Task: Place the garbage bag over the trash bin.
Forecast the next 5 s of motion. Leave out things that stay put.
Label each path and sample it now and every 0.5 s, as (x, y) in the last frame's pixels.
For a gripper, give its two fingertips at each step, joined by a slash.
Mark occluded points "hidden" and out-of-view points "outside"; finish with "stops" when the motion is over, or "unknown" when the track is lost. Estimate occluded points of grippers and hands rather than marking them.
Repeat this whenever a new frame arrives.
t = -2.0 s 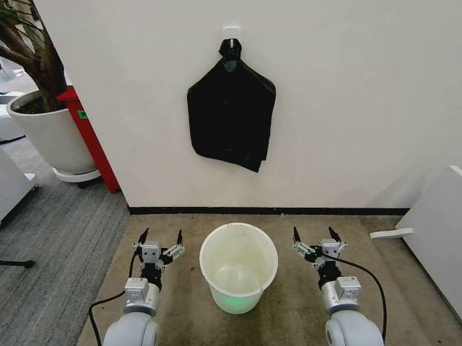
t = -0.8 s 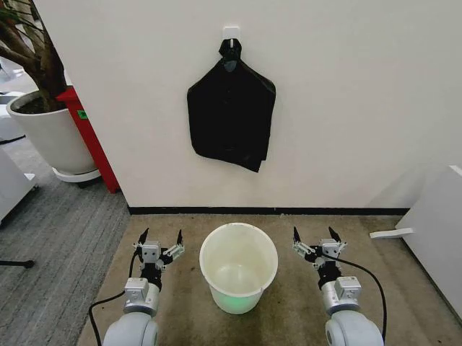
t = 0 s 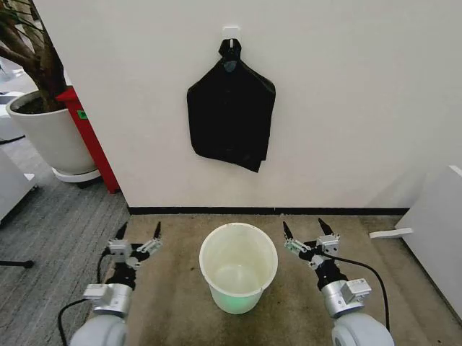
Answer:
robot's left gripper: (127, 224)/(157, 223) (116, 215)/(146, 215) (119, 220)/(148, 219) (122, 224)/(150, 223) (121, 226)/(149, 225) (120, 228)/(149, 227) stops
robot's right gripper: (316, 218)/(286, 222) (316, 205)/(286, 209) (292, 156)/(264, 161) (266, 108)/(237, 112) (246, 59)/(215, 55) (236, 60)/(207, 48) (242, 61)/(215, 48) (240, 62)/(222, 52) (234, 59)/(231, 57) (230, 58)/(229, 58) (232, 74)/(232, 74)

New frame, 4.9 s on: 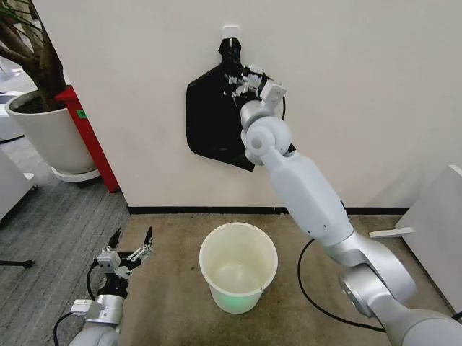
black garbage bag: (230, 115) (230, 113) (230, 114) (230, 115) (230, 116) (230, 117) (230, 118) (230, 119) (233, 119) (238, 119) (242, 117)
robot's right gripper: (231, 71)/(231, 71) (230, 86)/(230, 86) (229, 104)/(229, 104) (230, 123)/(230, 123) (230, 135)/(230, 135) (230, 144)/(230, 144) (229, 157)/(229, 157) (228, 167)/(228, 167) (229, 176)/(229, 176) (240, 168)/(239, 168) (263, 131)/(246, 131)

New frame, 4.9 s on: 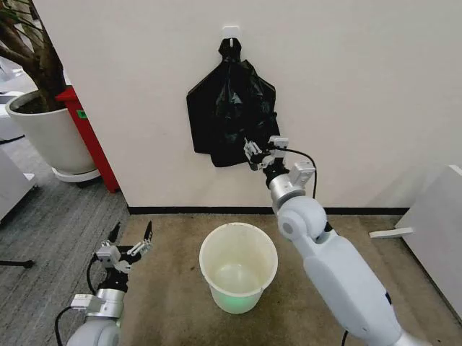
robot's left gripper: (120, 225)/(148, 224) (115, 199)/(144, 198) (117, 162)/(148, 166) (117, 164)/(147, 168) (118, 170)/(149, 174) (119, 170)/(150, 173) (118, 161)/(148, 165) (124, 113)/(151, 115) (158, 80)/(181, 77) (186, 81)/(207, 75) (205, 93)/(227, 90)
robot's right gripper: (260, 134)/(247, 133) (272, 130)/(244, 131) (267, 91)/(235, 95) (269, 84)/(238, 86) (265, 86)/(236, 89) (265, 95)/(252, 97) (255, 97)/(255, 97) (240, 94)/(240, 94) stops

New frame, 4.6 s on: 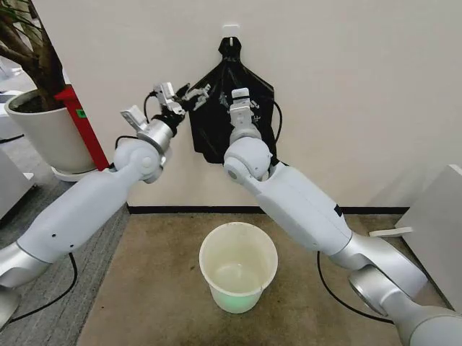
black garbage bag: (235, 119) (235, 119) (235, 119) (235, 119) (228, 113) (222, 107) (227, 117) (238, 151) (244, 179) (253, 204) (259, 223)
robot's left gripper: (192, 86)/(213, 81) (206, 94)/(227, 91) (209, 98)/(223, 96) (211, 93)/(212, 93) (203, 88)/(203, 88) (183, 73)/(183, 73) (191, 95)/(191, 95) (199, 139)/(199, 139) (215, 167)/(216, 167) (226, 181)/(227, 181) (222, 217)/(222, 217)
robot's right gripper: (244, 96)/(244, 96) (243, 95)/(242, 95) (247, 96)/(247, 96) (243, 96)/(242, 96) (240, 96)/(240, 96) (246, 89)/(246, 89) (254, 95)/(253, 95) (263, 123)/(263, 123) (270, 140)/(270, 140) (271, 159)/(271, 159) (275, 184)/(275, 184)

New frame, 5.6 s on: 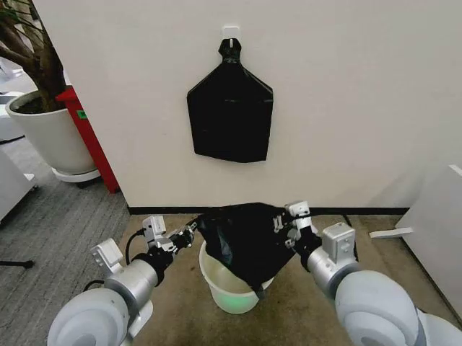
black garbage bag: (247, 241) (228, 256) (223, 260) (225, 261) (225, 266) (223, 272) (221, 269) (218, 254) (214, 250) (198, 268) (187, 267)
robot's left gripper: (199, 219)/(199, 219) (192, 219)/(192, 219) (191, 221)/(191, 221) (196, 227)/(196, 227) (188, 238)/(189, 238) (178, 261)/(178, 261) (177, 250)/(177, 250) (184, 220)/(184, 220) (177, 209)/(178, 209) (173, 227)/(173, 227) (167, 219)/(168, 219)
robot's right gripper: (271, 202)/(271, 202) (240, 226)/(240, 226) (223, 248)/(223, 248) (236, 232)/(236, 232) (236, 243)/(236, 243) (229, 263)/(229, 263) (236, 248)/(235, 248) (237, 215)/(237, 215) (221, 233)/(221, 233) (208, 245)/(208, 245) (179, 245)/(179, 245)

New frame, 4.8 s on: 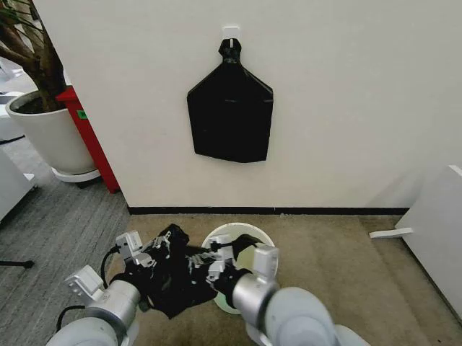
black garbage bag: (183, 272) (194, 258) (193, 250) (216, 253) (229, 263) (229, 270) (229, 275) (229, 279) (228, 280) (226, 277) (224, 274)
robot's left gripper: (169, 225)/(170, 225) (169, 219)/(169, 219) (162, 213)/(163, 213) (178, 225)/(178, 225) (191, 242)/(191, 242) (186, 251)/(186, 251) (183, 256)/(184, 256) (188, 263)/(188, 263) (186, 261)/(186, 261) (180, 260)/(188, 261) (169, 257)/(194, 260)
robot's right gripper: (179, 249)/(179, 250) (197, 238)/(197, 238) (212, 236)/(212, 236) (234, 234)/(234, 234) (255, 233)/(255, 233) (256, 248)/(256, 248) (258, 255)/(258, 255) (252, 259)/(252, 259) (251, 257)/(251, 257) (256, 254)/(251, 256) (263, 257)/(243, 263)

